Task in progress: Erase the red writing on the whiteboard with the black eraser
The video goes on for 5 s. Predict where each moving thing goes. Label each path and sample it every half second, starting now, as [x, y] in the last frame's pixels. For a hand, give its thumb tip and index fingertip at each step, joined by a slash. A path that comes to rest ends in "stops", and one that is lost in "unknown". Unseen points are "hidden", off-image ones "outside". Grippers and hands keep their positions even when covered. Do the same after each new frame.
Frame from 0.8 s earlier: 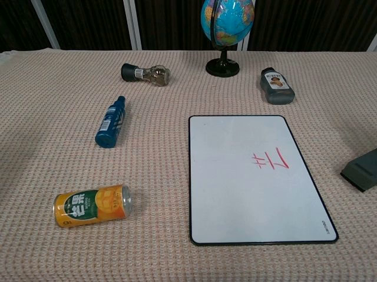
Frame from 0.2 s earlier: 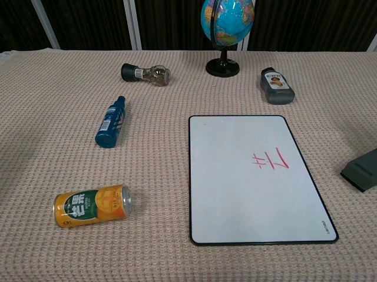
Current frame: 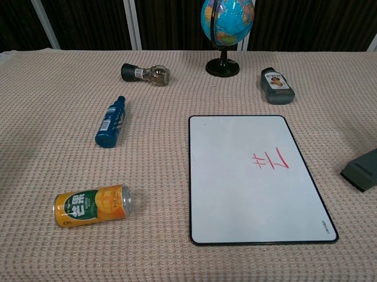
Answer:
black eraser: [371, 168] [371, 168] [371, 168] [371, 168] [371, 168] [371, 168] [371, 168] [371, 169] [364, 157] [327, 137] [278, 133]
five-fingered robot hand: outside outside outside outside [376, 175]/[360, 145] [376, 182]/[358, 153] [376, 183]/[360, 156] [376, 183]/[362, 159] [374, 170]/[352, 149] [333, 146]/[313, 128] [281, 141]/[265, 124]

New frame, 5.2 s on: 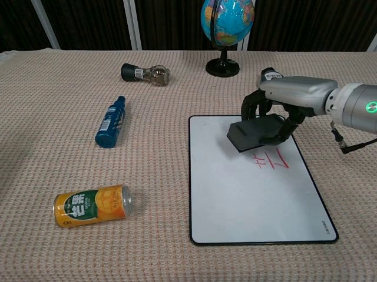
black eraser: [257, 133] [252, 145] [266, 156] [273, 167] [270, 145] [273, 139] [293, 163] [345, 141] [367, 148] stops
five-fingered robot hand: [260, 141]/[246, 123] [255, 155]/[239, 137] [269, 167]/[252, 147] [277, 179]/[257, 158] [272, 155]/[257, 135] [274, 149]/[261, 129] [295, 174]/[277, 153] [348, 152]/[330, 131] [372, 159]/[349, 137] [376, 147]/[361, 118] outside

